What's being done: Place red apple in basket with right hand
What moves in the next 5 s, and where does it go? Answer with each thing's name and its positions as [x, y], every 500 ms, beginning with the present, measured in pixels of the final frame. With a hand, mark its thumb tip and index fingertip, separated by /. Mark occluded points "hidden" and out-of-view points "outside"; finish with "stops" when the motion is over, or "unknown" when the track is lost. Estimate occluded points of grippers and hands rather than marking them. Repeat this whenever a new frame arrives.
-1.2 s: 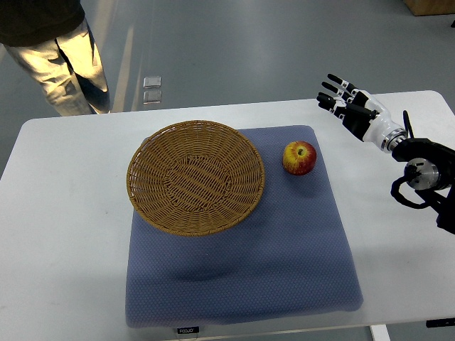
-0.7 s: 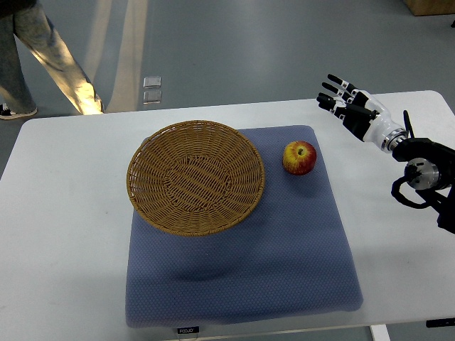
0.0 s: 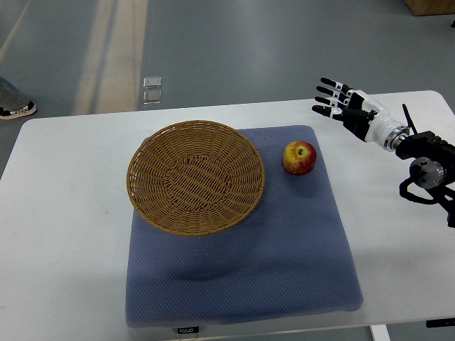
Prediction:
red apple: [299, 158] [299, 158] [299, 158] [299, 158] [301, 159] [292, 138] [256, 143] [205, 176] [178, 191] [186, 185] [185, 186]
white and black robot hand: [313, 108]/[321, 80] [306, 135]/[302, 94] [308, 164]/[283, 121] [308, 168]/[281, 126] [301, 177]/[277, 143] [289, 157]/[270, 131] [254, 162]/[234, 139] [208, 196]/[181, 177] [186, 212]/[151, 191] [199, 174]/[164, 135] [241, 109]/[238, 62]

